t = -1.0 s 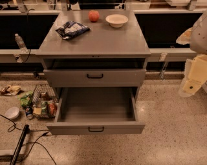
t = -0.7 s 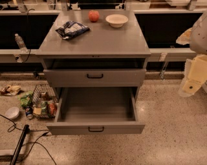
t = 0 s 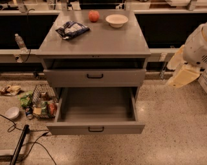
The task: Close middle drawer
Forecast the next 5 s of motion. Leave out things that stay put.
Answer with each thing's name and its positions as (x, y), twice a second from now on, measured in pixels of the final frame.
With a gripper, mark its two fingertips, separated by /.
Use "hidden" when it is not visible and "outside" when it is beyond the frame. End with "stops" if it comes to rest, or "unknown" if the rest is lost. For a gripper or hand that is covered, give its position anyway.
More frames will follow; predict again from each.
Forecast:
robot gripper: (168, 67)/(167, 84) (156, 81)/(157, 87) (140, 98)/(142, 102) (137, 103)/(138, 108) (134, 114)/(135, 118) (129, 123)/(130, 126) (127, 123)/(127, 127) (127, 126)/(128, 129) (129, 126)/(129, 130) (127, 128)/(127, 131) (126, 130)/(126, 132)

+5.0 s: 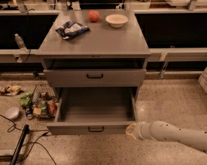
grey drawer with black handle: (96, 112) (97, 110) (97, 108) (96, 106) (97, 104) (97, 100) (97, 99) (97, 97) (97, 95) (97, 93) (97, 92)
robot gripper: (126, 130)/(126, 132) (125, 128)/(125, 131) (125, 127)/(124, 130) (123, 121)/(123, 124) (123, 117)/(123, 120) (123, 113)/(122, 116) (123, 109)/(123, 112) (123, 106)/(123, 108) (123, 103)/(123, 105) (121, 102)/(121, 104) (120, 101)/(119, 103)

